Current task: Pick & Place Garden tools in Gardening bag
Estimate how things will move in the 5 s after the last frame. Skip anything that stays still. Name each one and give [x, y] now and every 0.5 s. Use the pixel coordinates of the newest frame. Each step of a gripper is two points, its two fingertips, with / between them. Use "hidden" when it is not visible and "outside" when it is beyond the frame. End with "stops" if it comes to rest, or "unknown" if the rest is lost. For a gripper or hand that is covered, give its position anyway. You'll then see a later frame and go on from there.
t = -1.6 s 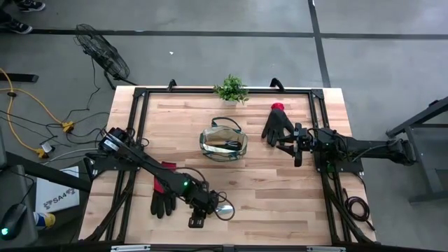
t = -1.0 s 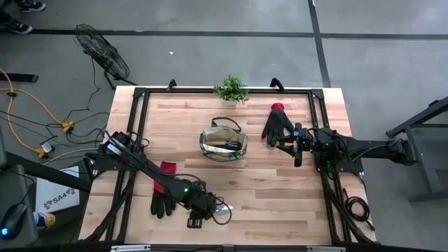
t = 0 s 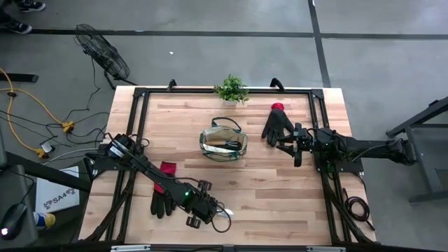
small trowel with wooden handle: [218, 211] [221, 197] [224, 183] [227, 162] [229, 145] [230, 141] [229, 143] stops
robot's left gripper: [208, 200]/[207, 204] [210, 195]/[210, 198] [211, 183]/[211, 186] [214, 159]/[214, 162] [217, 142]/[217, 145] [219, 139]/[219, 142] [215, 138]/[215, 141] [215, 139]/[215, 141] [217, 140]/[217, 143] [219, 140]/[219, 143] [220, 136]/[220, 142]

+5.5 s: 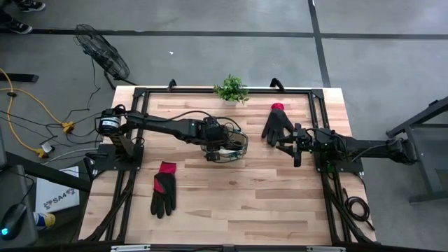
black and red glove: [164, 190] [164, 190] [164, 190] [164, 190] [164, 190] [164, 190] [164, 191] [165, 193] [165, 196] [173, 197] [180, 197]
robot's left gripper: [220, 136]/[220, 142] [219, 134]/[220, 140] [216, 128]/[216, 135] [194, 136]/[193, 143] [173, 156]/[172, 164] [166, 163]/[166, 176] [164, 172]/[163, 187] [165, 178]/[162, 192] [165, 178]/[163, 192] [171, 183]/[170, 191] [180, 187]/[180, 188]

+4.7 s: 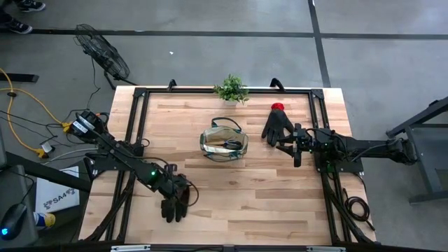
black and red glove: [176, 198] [183, 196] [198, 186] [214, 162] [224, 148] [228, 137] [231, 138] [229, 138] [228, 139] [226, 139] [221, 140]
robot's left gripper: [175, 185]/[175, 190] [182, 186]/[182, 187] [196, 179]/[196, 180] [210, 167]/[210, 168] [215, 150]/[215, 151] [219, 134]/[220, 135] [226, 135]/[226, 135] [227, 136]/[227, 136] [221, 137]/[221, 137] [219, 134]/[219, 134] [216, 134]/[217, 134]

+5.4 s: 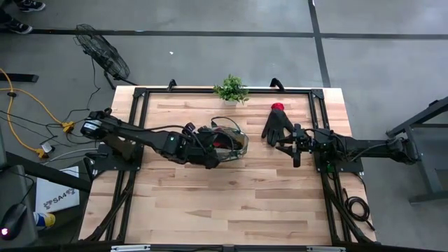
black and red glove: [220, 141] [223, 139] [224, 139] [225, 140] stops
robot's left gripper: [215, 138]/[215, 138] [215, 135]/[216, 135] [224, 140]/[224, 140] [225, 143]/[225, 143] [225, 142]/[225, 142] [230, 140]/[230, 140] [226, 132]/[226, 132] [225, 134]/[225, 134] [223, 138]/[223, 138] stops

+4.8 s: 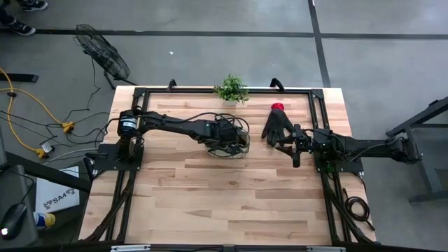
robot's left gripper: [223, 138]/[225, 140] [223, 137]/[229, 142] [223, 131]/[231, 138] [225, 131]/[233, 137] [226, 131]/[235, 138] [226, 129]/[236, 137] [224, 129]/[234, 136] [232, 130]/[242, 137] [231, 129]/[239, 138] [232, 133]/[235, 136] [232, 133]/[234, 136]

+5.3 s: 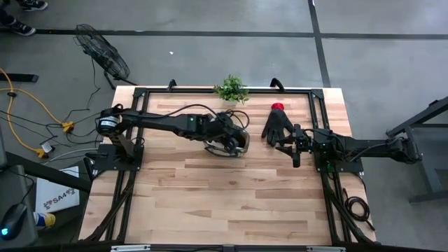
robot's left gripper: [228, 129]/[234, 136] [224, 127]/[230, 133] [230, 134]/[230, 134] [229, 136]/[229, 136] [226, 135]/[226, 135] [227, 132]/[227, 132] [220, 135]/[220, 135] [211, 143]/[211, 143] [199, 145]/[199, 145] [186, 146]/[186, 146] [181, 153]/[181, 153]

